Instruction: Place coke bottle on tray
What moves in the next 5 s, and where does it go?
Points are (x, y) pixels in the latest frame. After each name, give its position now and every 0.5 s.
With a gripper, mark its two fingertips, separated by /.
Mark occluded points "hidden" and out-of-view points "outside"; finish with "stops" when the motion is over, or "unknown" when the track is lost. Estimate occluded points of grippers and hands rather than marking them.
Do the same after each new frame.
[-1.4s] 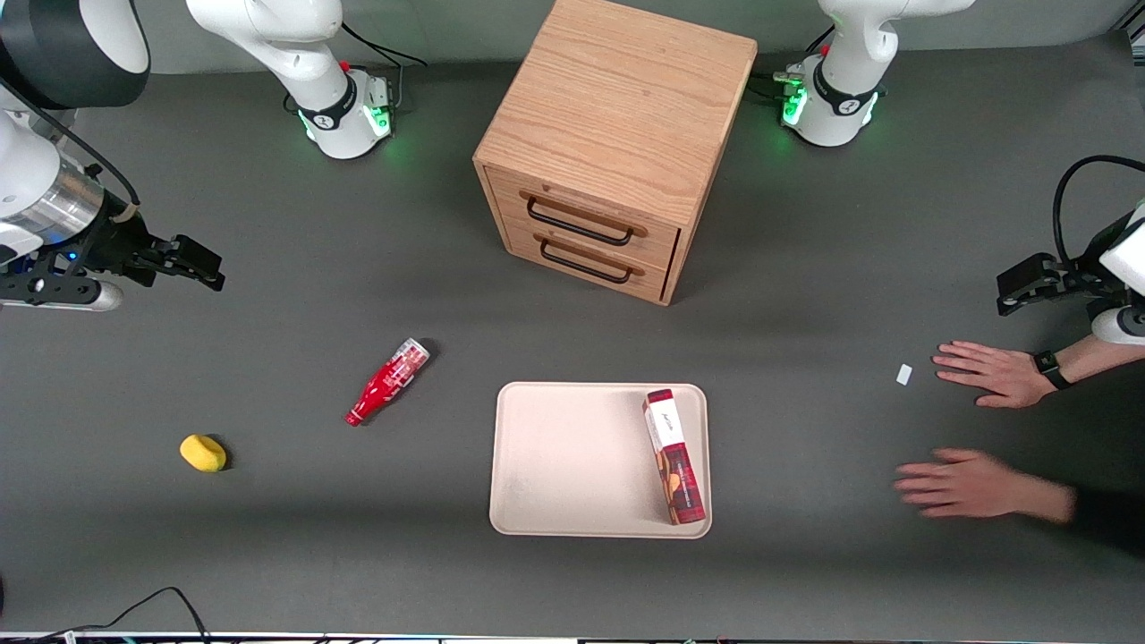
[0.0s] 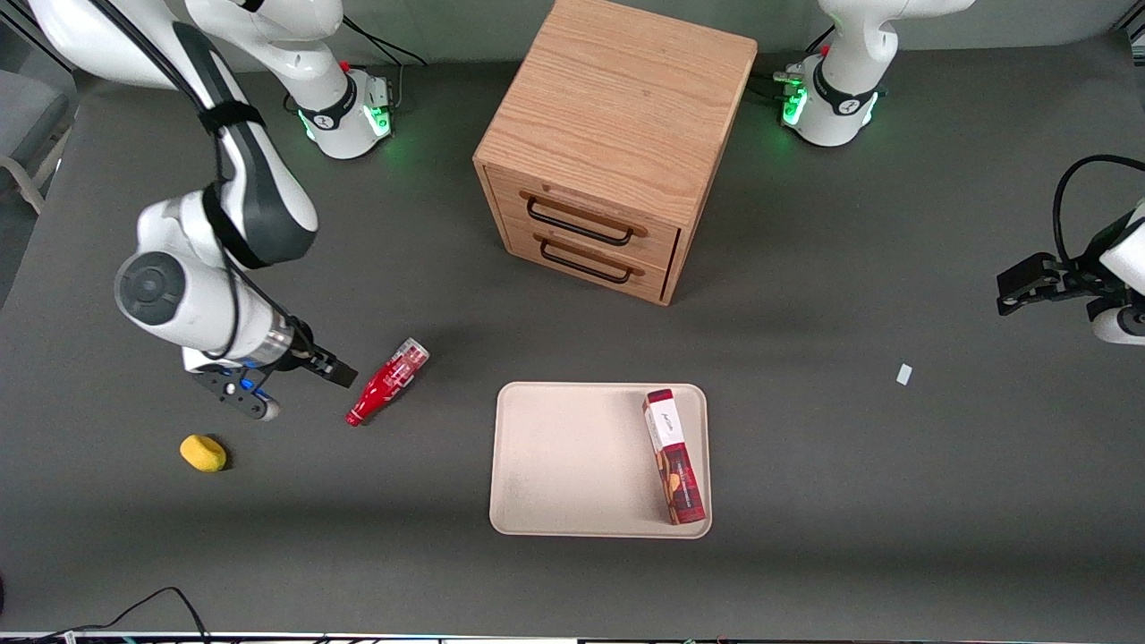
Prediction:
red coke bottle: (388, 381) (388, 381) (388, 381) (395, 386) (425, 419) (455, 453) (495, 467) (511, 457) stops
gripper: (309, 350)/(351, 377) (357, 356)/(391, 384) (372, 361)/(403, 390) (388, 372)/(406, 389) (374, 397)/(397, 410) (396, 443)/(427, 448) (484, 458)/(513, 456) (499, 450)/(526, 447) (491, 450)/(534, 448) (440, 462)/(491, 462) (250, 420)/(310, 418)

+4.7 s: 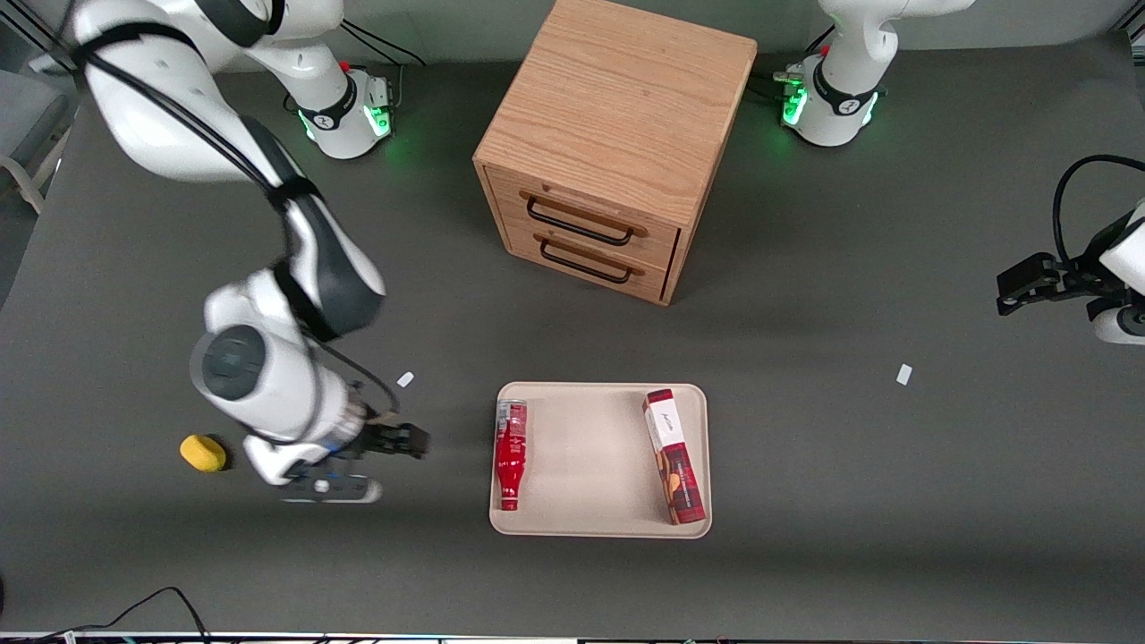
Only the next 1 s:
gripper: (364, 453)/(419, 453) (163, 359)/(224, 358) (100, 286)/(165, 287)

